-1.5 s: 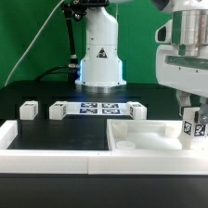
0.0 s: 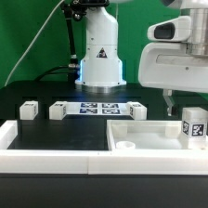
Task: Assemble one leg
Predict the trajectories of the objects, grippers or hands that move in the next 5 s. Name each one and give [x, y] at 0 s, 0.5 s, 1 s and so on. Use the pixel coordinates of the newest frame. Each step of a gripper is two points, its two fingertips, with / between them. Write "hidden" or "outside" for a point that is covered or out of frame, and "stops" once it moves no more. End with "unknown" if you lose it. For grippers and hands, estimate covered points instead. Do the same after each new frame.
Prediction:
gripper: [178, 116]/outside [174, 119]/outside [177, 119]/[206, 120] [184, 119]/[201, 120] [182, 119]/[201, 121] [186, 119]/[200, 122] [187, 118]/[198, 122] [180, 117]/outside [182, 118]/outside [179, 121]/outside [179, 122]/outside

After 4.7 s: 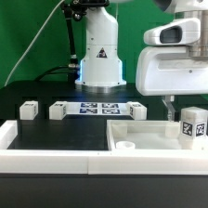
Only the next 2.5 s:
white table leg with tags: [193, 131] [193, 131] [193, 131] [192, 131] [189, 131] [181, 130]
white square tabletop: [159, 140] [159, 140] [159, 140] [158, 140] [157, 138] [151, 136]
gripper: [179, 121]/outside [179, 122]/outside [185, 122]/[204, 120] [186, 121]/[203, 121] [182, 120]/[201, 122] [174, 119]/[192, 122]

